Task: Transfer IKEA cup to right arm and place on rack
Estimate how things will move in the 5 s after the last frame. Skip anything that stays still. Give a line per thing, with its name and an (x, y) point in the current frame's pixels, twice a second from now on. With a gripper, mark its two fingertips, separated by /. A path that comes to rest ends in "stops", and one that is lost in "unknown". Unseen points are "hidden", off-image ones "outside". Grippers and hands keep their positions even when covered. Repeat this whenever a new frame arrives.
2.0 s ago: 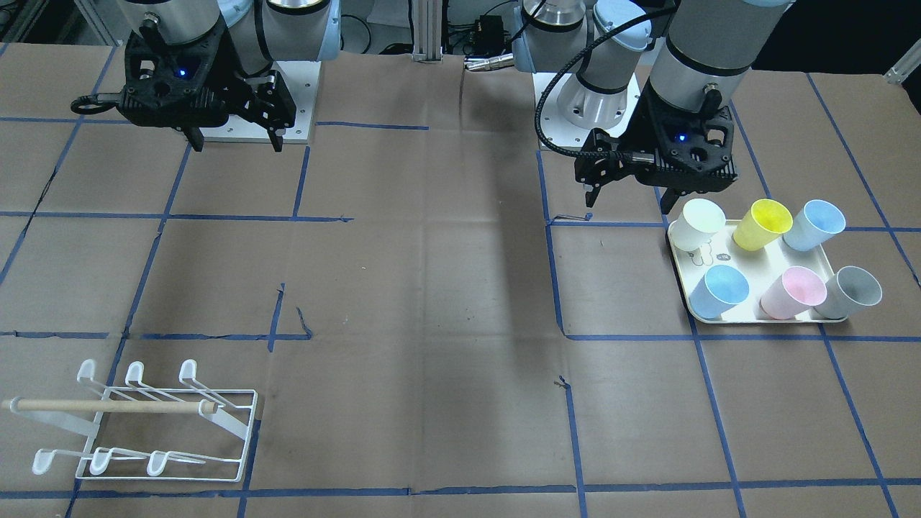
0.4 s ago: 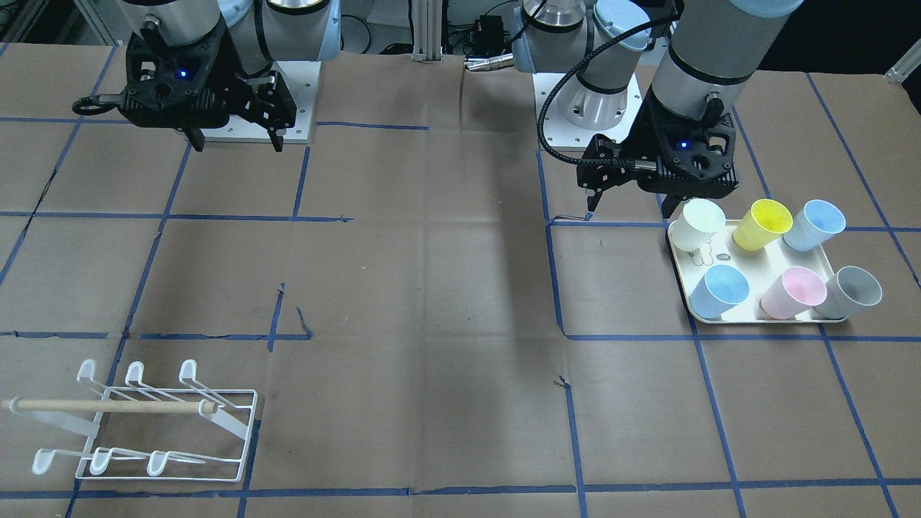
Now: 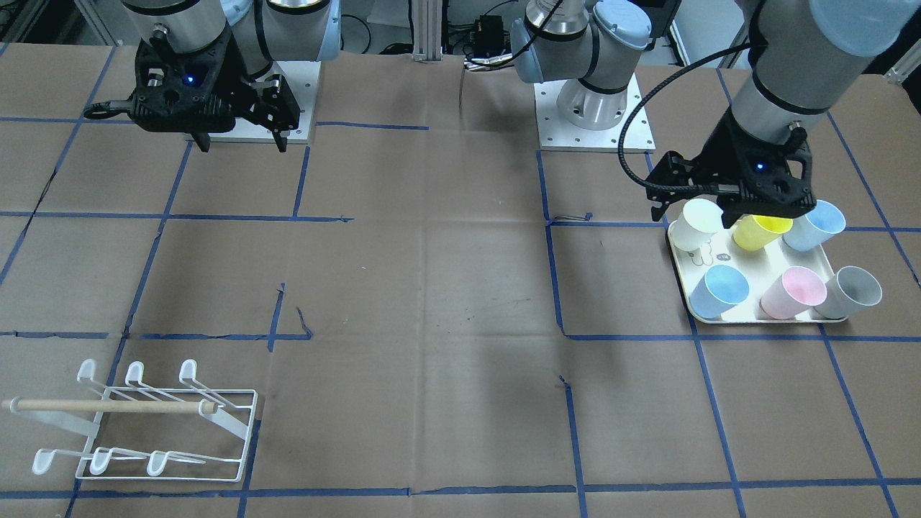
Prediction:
light blue cup: (718, 291) (718, 291) (718, 291) (718, 291) (718, 291) (718, 291) (721, 292) (734, 291) (764, 282) (794, 273) (792, 274)
robot's left gripper: (721, 223)/(657, 217) (775, 234)/(717, 230) (771, 248)/(716, 244) (748, 271)/(696, 269) (729, 284)/(681, 282) (725, 283)/(678, 281) (714, 283)/(691, 282) (717, 279)/(716, 279) (761, 269)/(760, 269) (803, 247)/(802, 247) (810, 245)/(808, 245)

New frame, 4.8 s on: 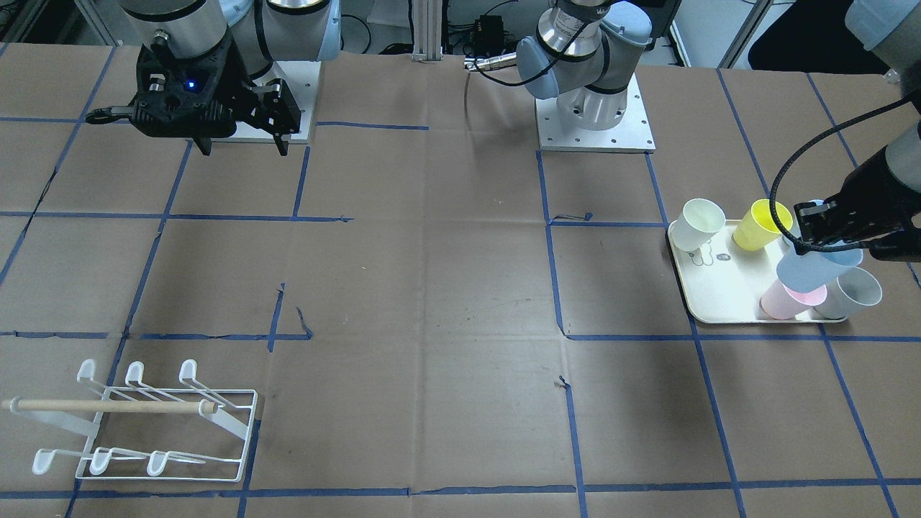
light blue cup: (810, 268) (769, 282) (729, 296) (686, 311) (623, 323) (560, 336) (496, 315) (434, 286) (419, 282) (404, 279) (400, 278)
robot's left gripper: (811, 245)/(809, 245) (802, 248)/(800, 247) (757, 263)/(755, 262) (671, 282)/(670, 281) (596, 300)/(595, 299) (534, 302)/(533, 301) (483, 281)/(482, 280) (430, 256)/(428, 255) (399, 252)/(398, 251) stops
robot's right gripper: (283, 151)/(214, 150) (283, 151)/(214, 150) (283, 152)/(213, 152) (285, 171)/(214, 171) (368, 207)/(306, 225) (389, 244)/(351, 252) (358, 242)/(350, 250) (357, 221)/(361, 233) (358, 247)/(364, 249) (350, 266)/(357, 264) (358, 261)/(363, 262)

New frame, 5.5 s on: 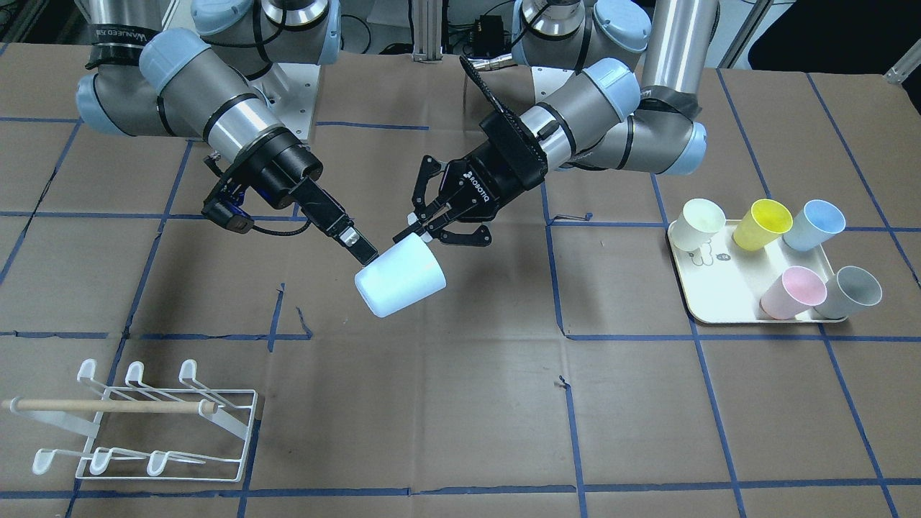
light blue cup: (400, 278) (400, 278) (400, 278) (400, 278) (400, 278) (400, 278) (400, 277) (400, 275) (395, 280) (371, 296) (305, 336)
robot's left gripper: (396, 246)/(395, 245) (396, 247)/(395, 245) (396, 247)/(395, 245) (396, 246)/(395, 245) (396, 246)/(395, 245) (396, 247)/(395, 245) (398, 247)/(396, 245) (418, 265)/(389, 228) (452, 258)/(405, 201) (519, 238)/(470, 186) (596, 273)/(540, 249)
robot's right gripper: (372, 259)/(375, 261) (389, 273)/(389, 274) (399, 281)/(396, 280) (400, 286)/(397, 284) (403, 288)/(400, 286) (407, 290)/(404, 288) (407, 290)/(404, 288) (408, 289)/(405, 288) (407, 289)/(404, 289) (381, 305)/(381, 305) (311, 336)/(305, 347)

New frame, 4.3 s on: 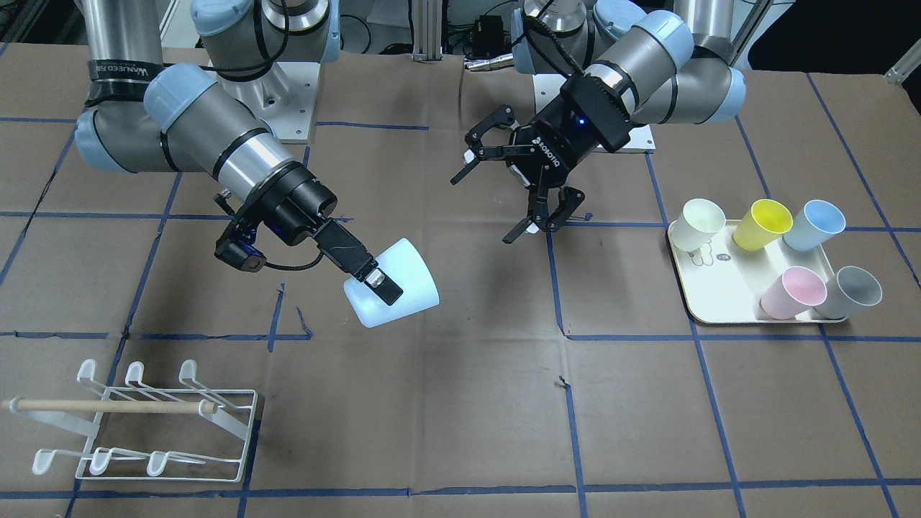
light blue cup: (391, 283) (325, 323) (259, 363) (196, 402) (159, 437) (133, 461) (131, 464) (132, 466) (159, 462) (171, 465) (173, 470)
robot's left gripper: (502, 241)/(454, 187) (566, 260)/(512, 224) (647, 261)/(588, 258) (674, 213)/(608, 214) (672, 198)/(604, 197) (698, 192)/(633, 191) (768, 178)/(710, 173) (772, 161)/(722, 159) (750, 163)/(704, 165) (726, 186)/(682, 190) (709, 207)/(668, 210)
robot's right gripper: (396, 298)/(395, 297) (334, 324)/(333, 330) (268, 366)/(240, 382) (220, 402)/(169, 421) (176, 445)/(117, 461) (151, 470)/(91, 480) (144, 477)/(84, 483) (155, 474)/(98, 480) (169, 466)/(94, 474) (170, 464)/(92, 474) (154, 442)/(67, 455)

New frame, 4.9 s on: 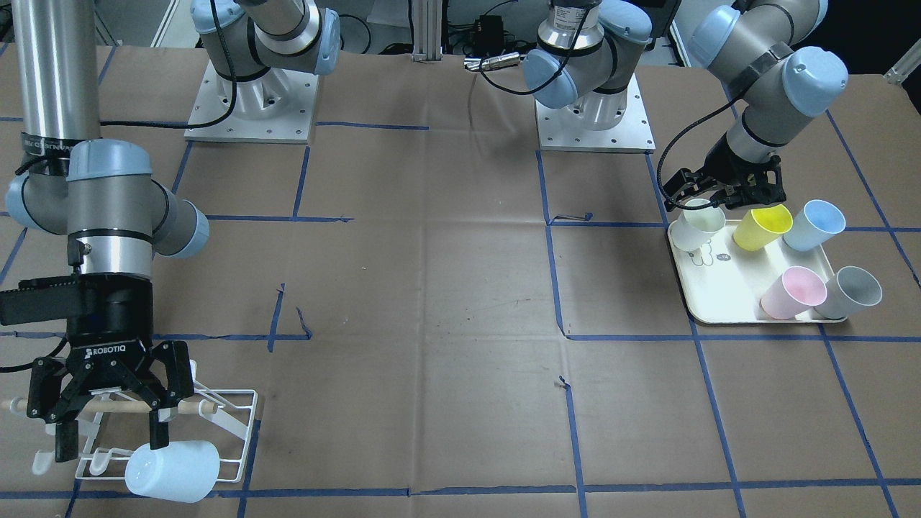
white cup: (698, 224) (698, 225) (698, 226) (702, 227) (743, 227) (780, 231) (767, 280) (754, 328) (686, 342) (599, 346) (522, 333)
robot's left gripper: (710, 204)/(669, 208) (703, 219)/(662, 221) (701, 221)/(663, 223) (687, 222)/(683, 222) (709, 221)/(709, 221) (766, 217)/(765, 216) (789, 258)/(788, 257) (749, 301)/(748, 300) (659, 328)/(658, 327) (587, 339)/(586, 338) (511, 295)/(510, 294)
robot's right gripper: (156, 449)/(71, 461) (228, 383)/(139, 416) (287, 325)/(211, 370) (292, 290)/(233, 338) (298, 281)/(277, 322) (306, 276)/(303, 312) (306, 276)/(305, 312) (306, 277)/(305, 312) (304, 281)/(307, 313) (303, 284)/(313, 311) (298, 289)/(313, 312)

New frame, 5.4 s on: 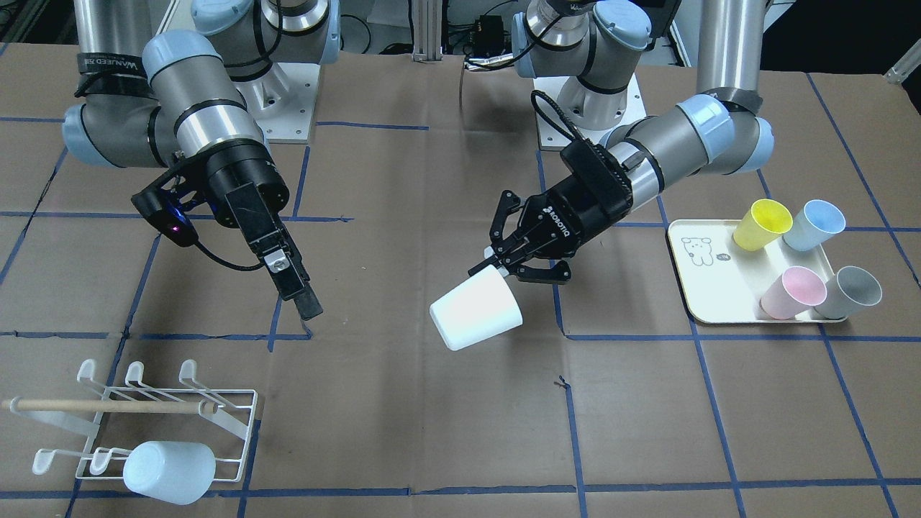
white cup: (476, 308) (460, 308) (443, 309) (433, 308) (432, 305) stops
robot's left gripper: (473, 280)/(472, 279) (433, 285)/(432, 284) (431, 283)/(430, 281) (428, 278)/(427, 276) (427, 276)/(425, 275) stops
robot's right gripper: (295, 295)/(314, 315) (303, 300)/(320, 312) (312, 300)/(327, 307) (337, 297)/(348, 302) (367, 297)/(373, 300) (399, 303)/(402, 303) (404, 304)/(407, 304) (420, 317)/(422, 315) (428, 322)/(430, 319) stops

